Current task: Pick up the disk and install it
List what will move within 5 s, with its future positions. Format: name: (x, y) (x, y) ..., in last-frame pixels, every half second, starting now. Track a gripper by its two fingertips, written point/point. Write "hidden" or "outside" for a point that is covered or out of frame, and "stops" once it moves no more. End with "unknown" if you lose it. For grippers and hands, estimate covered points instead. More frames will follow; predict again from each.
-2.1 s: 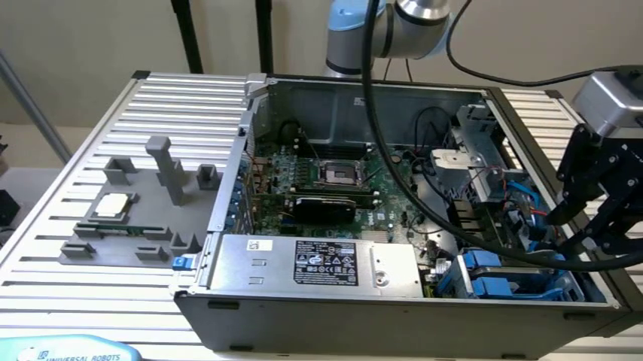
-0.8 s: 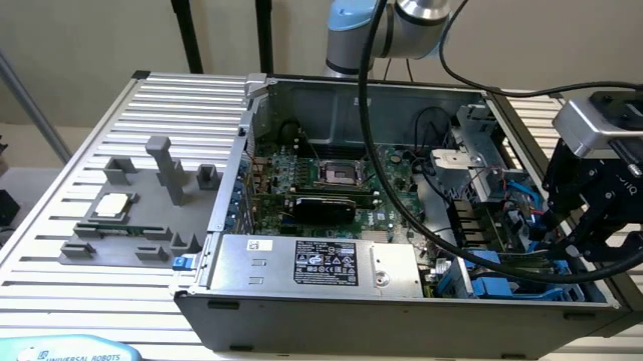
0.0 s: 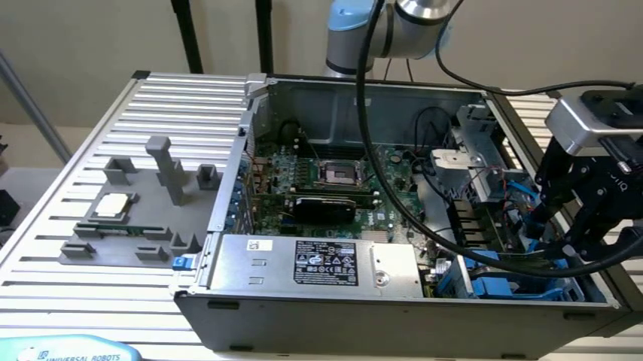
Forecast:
black two-finger gripper: (526, 223)/(539, 252) (526, 225)/(540, 254) (526, 227)/(541, 257) (530, 232)/(543, 258) (535, 236)/(545, 259) (539, 240)/(547, 260) stops

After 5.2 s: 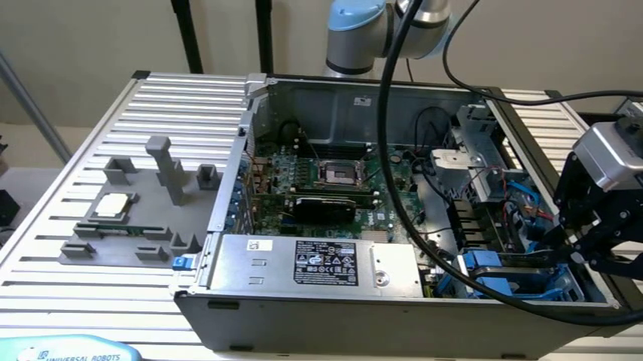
black two-finger gripper: (537, 243)/(548, 260) (537, 245)/(544, 257) (537, 247)/(542, 255) (537, 247)/(542, 255) (528, 240)/(534, 250) (518, 238)/(524, 248) (506, 240)/(513, 249) stops

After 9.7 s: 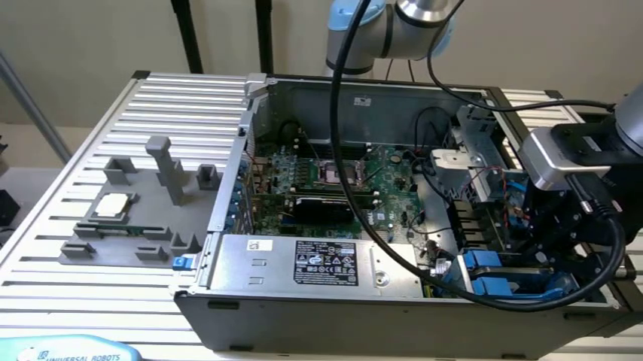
black two-finger gripper: (509, 249)/(514, 257) (511, 244)/(517, 253) (512, 238)/(519, 247) (512, 225)/(519, 233) (514, 221)/(521, 230) (513, 221)/(520, 230) (511, 223)/(517, 232) stops

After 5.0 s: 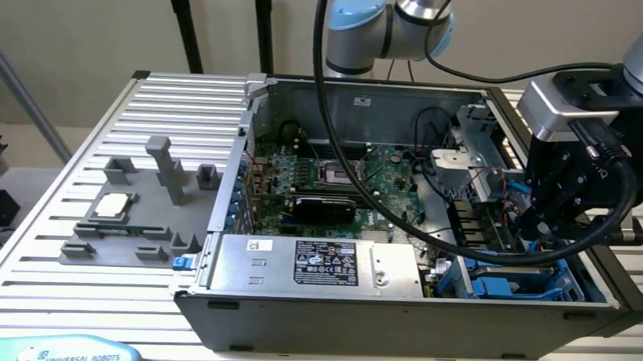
black two-finger gripper: (509, 228)/(515, 237) (507, 228)/(514, 237) (506, 229)/(512, 238) (504, 235)/(510, 244) (502, 241)/(508, 250) stops

